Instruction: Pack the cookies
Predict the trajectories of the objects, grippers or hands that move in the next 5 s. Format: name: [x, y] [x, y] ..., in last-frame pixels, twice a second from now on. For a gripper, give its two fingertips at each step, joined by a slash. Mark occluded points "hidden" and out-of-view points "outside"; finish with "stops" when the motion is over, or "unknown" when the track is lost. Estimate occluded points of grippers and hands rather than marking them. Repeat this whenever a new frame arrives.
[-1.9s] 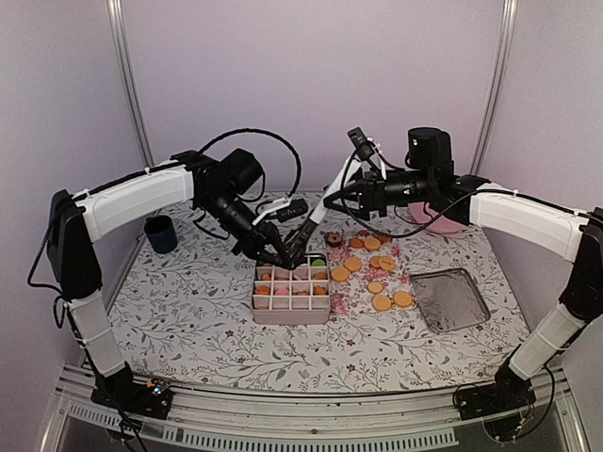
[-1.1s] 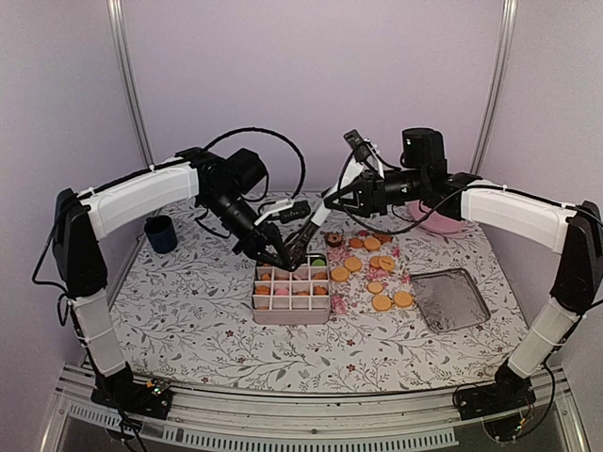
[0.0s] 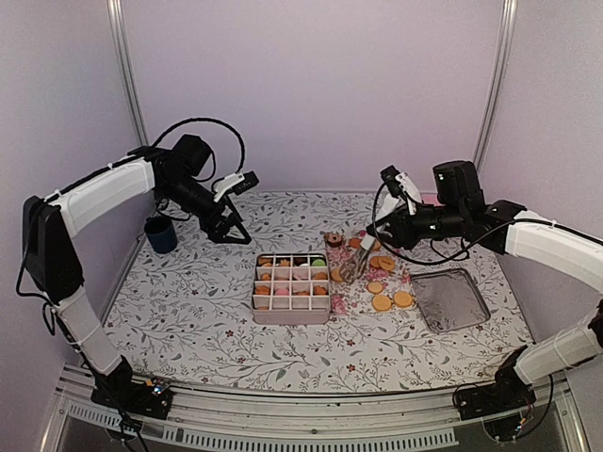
white-handled metal tongs: [368, 239] [392, 249] [393, 253] [392, 256] [390, 256] [375, 246] [325, 249] [291, 267] [290, 268] [293, 259] [354, 198]
round tan cookie: [375, 287] [375, 287] [375, 287] [375, 287] [375, 287] [359, 277] [309, 280] [279, 300] stops
robot's left gripper: [241, 223]/[250, 242] [235, 219]/[245, 237] [233, 217]/[244, 235] [233, 217]/[244, 235] [233, 217]/[244, 235] [230, 216]/[242, 233] [218, 224]/[232, 239] stops
robot's right gripper: [368, 230]/[375, 224] [385, 238]/[395, 233] [386, 245]/[397, 240] [386, 249]/[398, 244] [384, 251]/[395, 246] [372, 241]/[383, 235] [306, 238]/[316, 229] [285, 260]/[294, 251] [282, 262]/[294, 251] [286, 255]/[298, 244] [350, 185]/[363, 179]

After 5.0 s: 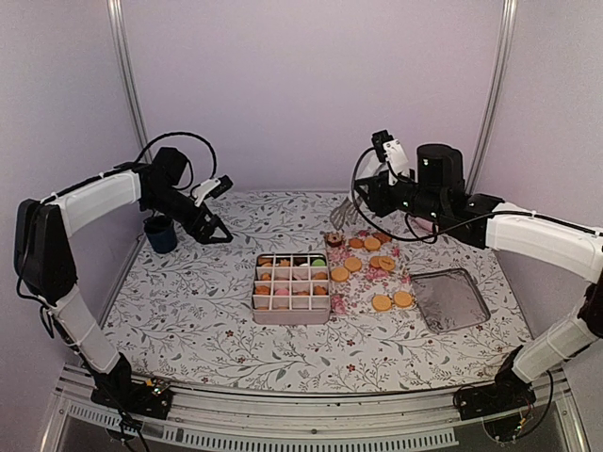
white-handled metal tongs: [360, 192] [360, 198] [361, 203] [363, 209] [370, 217] [371, 220] [371, 220] [373, 217] [349, 218] [319, 244] [312, 260]
round orange cookie: [356, 243] [356, 243] [356, 243] [356, 243] [359, 247] [360, 250] [359, 250] [362, 247] [334, 248] [306, 277] [301, 297]
robot's left gripper: [216, 224]/[230, 239] [206, 216]/[222, 231] stops
robot's right gripper: [354, 184]/[367, 179] [365, 202]/[377, 198] [354, 196]/[365, 191] [356, 201]/[366, 196] [364, 213]/[373, 208] [363, 216]/[375, 210] [364, 217]/[374, 212] [366, 216]/[375, 210] [344, 207]/[354, 200] [307, 236]/[317, 227] [310, 256]/[319, 247]

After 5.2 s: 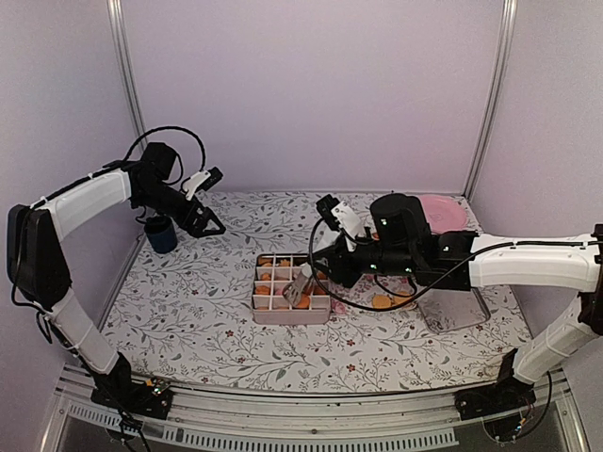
white-handled metal tongs: [313, 263] [313, 269] [312, 266] [314, 267] [316, 270] [319, 272] [345, 253] [376, 230] [397, 223] [402, 236] [395, 232]
robot's right gripper: [309, 258]/[319, 249] [307, 261]/[319, 250] [306, 255]/[317, 245] [320, 256]/[329, 247] [320, 269]/[328, 260] [311, 269]/[319, 260] [335, 232]/[344, 224] [379, 197]/[389, 193] [388, 219]/[397, 215] [397, 228]/[406, 224] [386, 214]/[397, 209]

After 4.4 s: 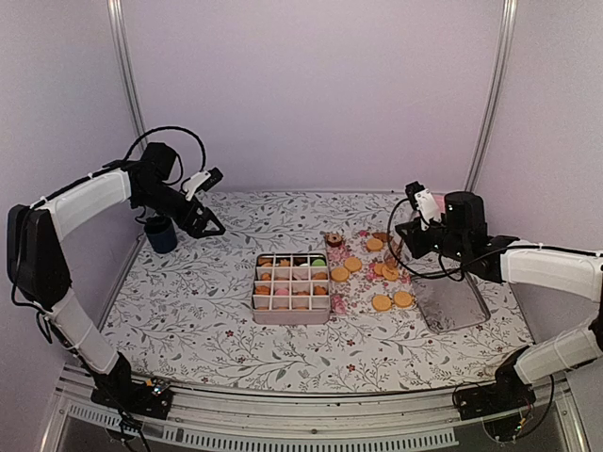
white-handled metal tongs: [403, 236] [396, 233] [389, 229] [388, 231] [388, 232] [391, 232] [394, 229] [396, 226] [399, 231] [403, 235] [402, 225]
round orange cookie: [381, 268] [381, 269] [382, 269] [382, 269] [383, 269] [388, 268] [390, 267] [390, 267] [392, 267] [394, 267] [389, 259]
round tan cookie: [390, 272] [390, 272] [389, 271] [391, 270] [393, 267] [395, 261] [397, 256] [399, 253] stops
robot's right gripper: [396, 228]/[405, 224] [389, 217]/[401, 212] [378, 224]/[389, 218] [376, 228]/[387, 222] [379, 228]/[389, 221] [381, 228]/[389, 222] [381, 216]/[387, 212] [386, 225]/[398, 219] [390, 226]/[403, 220] [394, 228]/[404, 223] [398, 222]/[406, 219]

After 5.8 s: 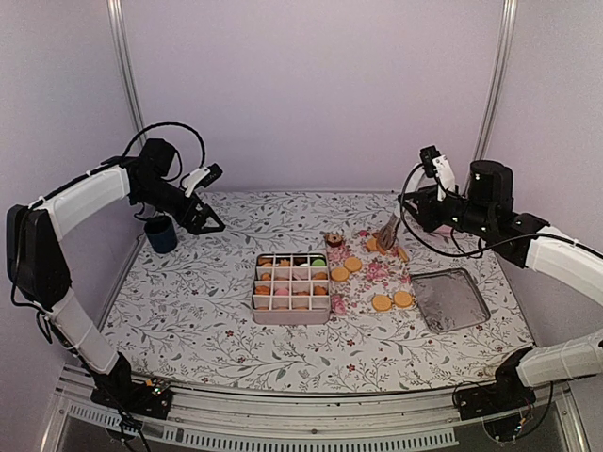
white-handled metal tongs: [400, 209] [356, 237] [335, 250] [334, 251] [354, 237] [378, 234] [373, 256] [366, 260] stops
round orange cookie: [381, 248] [337, 286] [319, 301] stops
robot's right gripper: [399, 199]/[405, 196] [344, 232]/[349, 228] [331, 239]/[336, 235] [331, 243]/[337, 238] [341, 224]/[349, 219] [381, 225]/[388, 227] [374, 230]/[386, 237] [381, 231]/[394, 238] [415, 293]/[427, 296] [420, 321]/[429, 322] [426, 318]/[426, 318]

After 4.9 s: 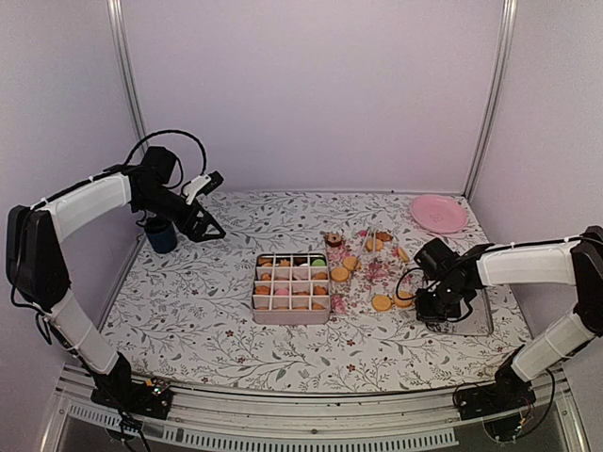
pink bunny tin lid: [456, 304] [430, 255] [333, 140] [285, 135] [267, 143] [246, 155] [241, 156] [249, 169] [253, 180] [258, 207] [295, 246]
robot's left gripper: [209, 219]/[224, 235] [212, 219]/[226, 235] [224, 210]/[232, 221] [234, 178]/[231, 179] [234, 172]/[222, 167] [230, 170]/[220, 167] [220, 166]/[217, 166] [226, 176]/[224, 175] [230, 183]/[229, 183] [233, 196]/[236, 191] [219, 204]/[235, 204]
robot's right gripper: [424, 319]/[425, 319] [418, 257]/[418, 257] [346, 146]/[346, 146] [312, 149]/[311, 150] [299, 159]/[298, 159] [284, 162]/[283, 163] [289, 162]/[282, 167] [298, 157]/[293, 166] [290, 172]/[291, 176] [289, 202]/[289, 204] [321, 239]/[321, 241]

